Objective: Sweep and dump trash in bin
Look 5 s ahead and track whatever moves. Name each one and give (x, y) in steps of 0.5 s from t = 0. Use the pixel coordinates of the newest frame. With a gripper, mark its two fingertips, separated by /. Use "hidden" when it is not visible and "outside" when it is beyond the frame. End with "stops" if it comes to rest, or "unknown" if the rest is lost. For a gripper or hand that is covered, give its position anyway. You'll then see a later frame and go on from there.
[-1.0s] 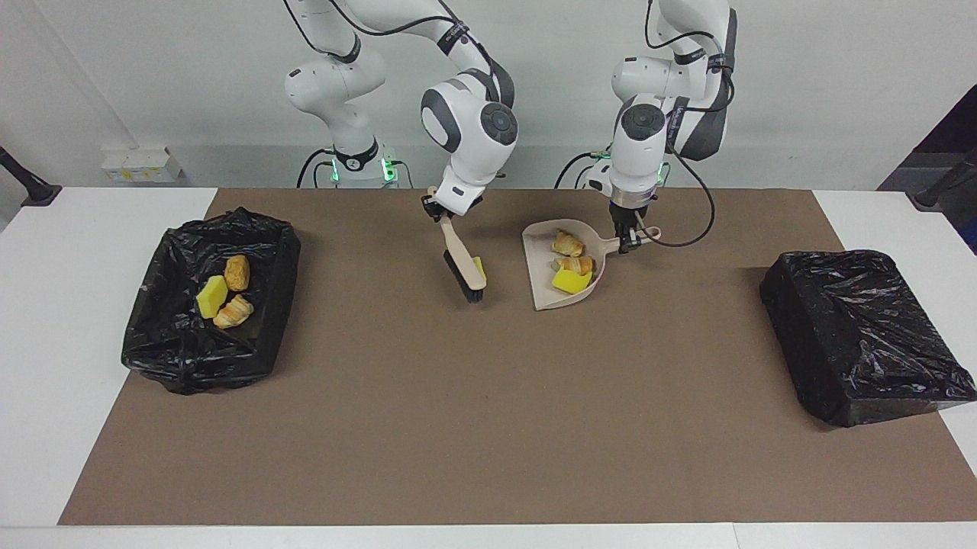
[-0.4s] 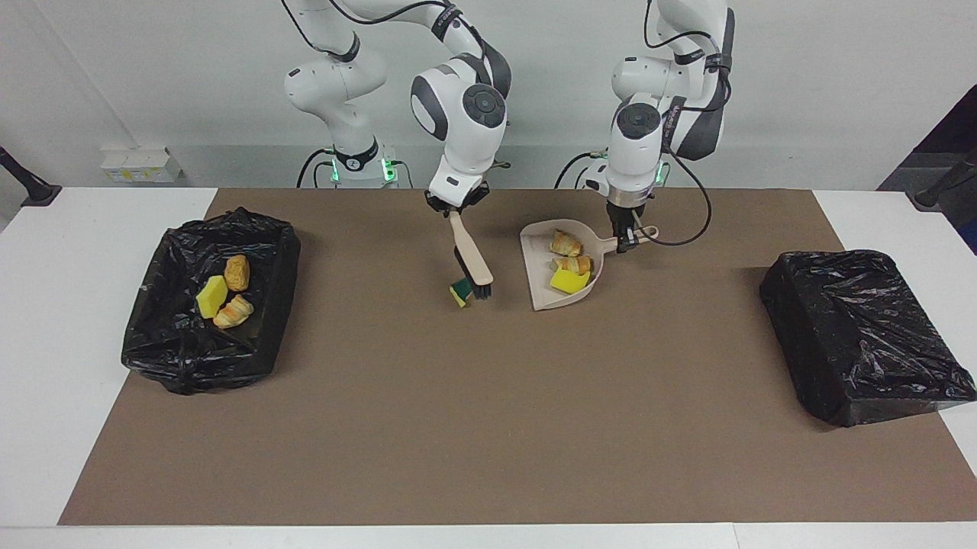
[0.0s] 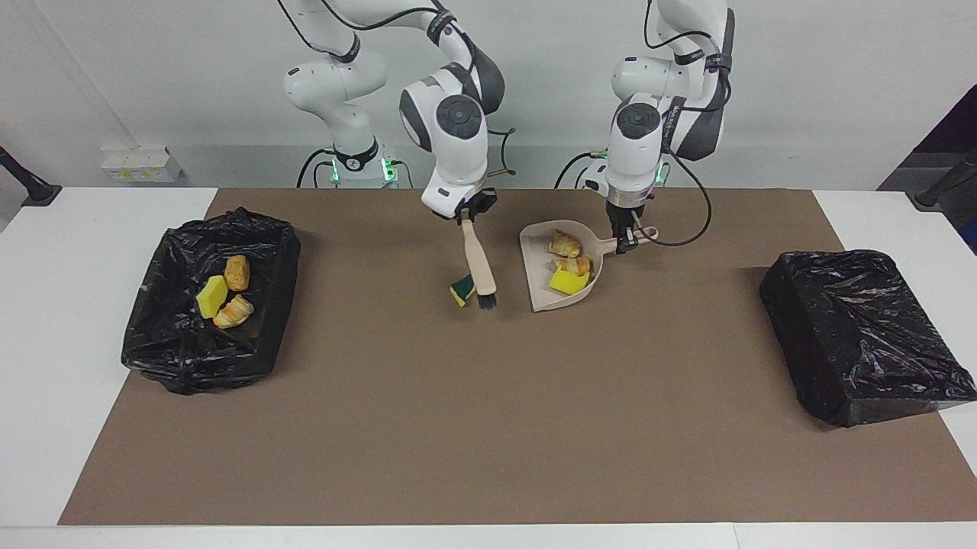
beige hand brush: (478, 262) (436, 279) (496, 251) (512, 246) (510, 229) (511, 215) stops
beige dustpan: (563, 264) (557, 271) (557, 271) (576, 269) (642, 276) (732, 288) (845, 302) (910, 305) (942, 280) (907, 273) (747, 308)
green and yellow sponge: (461, 291) (464, 288) (532, 265) (549, 270) (615, 277) (704, 288) (814, 302) (855, 311) (824, 313) stops
yellow sponge: (568, 282) (563, 290) (563, 290) (576, 290) (649, 298) (750, 309) (873, 322) (922, 325) (864, 345) stops
small croissant: (565, 244) (560, 251) (560, 252) (576, 252) (640, 258) (722, 266) (823, 275) (875, 280) (841, 285) stops
striped croissant: (572, 265) (567, 273) (566, 273) (582, 273) (653, 280) (745, 289) (857, 298) (910, 302) (863, 319) stops
robot's left gripper: (617, 243)/(620, 254) (612, 250)/(616, 261) (611, 249)/(615, 260) (629, 255)/(632, 266) (681, 265)/(684, 276) (792, 254)/(803, 267) (911, 259)/(927, 271) outside outside outside (807, 254)/(821, 267)
robot's right gripper: (461, 222)/(472, 220) (420, 235)/(431, 234) (481, 212)/(491, 210) (504, 204)/(514, 202) (480, 201)/(490, 199) (503, 173)/(513, 172) (511, 181)/(520, 180) (505, 181)/(522, 180) (473, 178)/(513, 176) (383, 232)/(427, 221) (285, 272)/(331, 260)

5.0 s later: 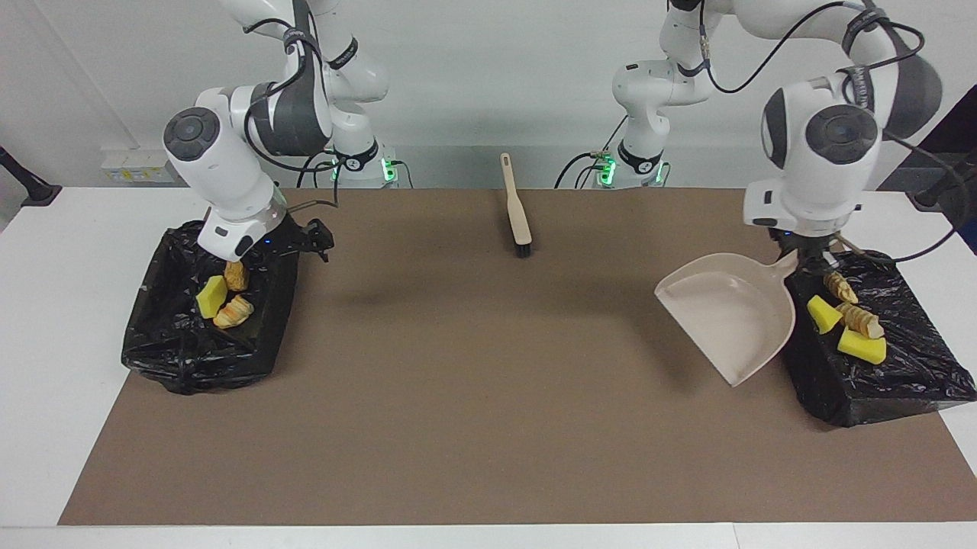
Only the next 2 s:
beige dustpan: (731, 311) (603, 335) (535, 327) (514, 323) (511, 325)
robot's left gripper: (788, 257)/(802, 269) (620, 273)/(635, 277) (533, 270)/(548, 272) (513, 266)/(529, 268) (533, 272)/(574, 275)
robot's right gripper: (279, 273)/(325, 260) (226, 261)/(278, 251) (207, 209)/(262, 207) (202, 196)/(259, 195) (215, 196)/(269, 195)

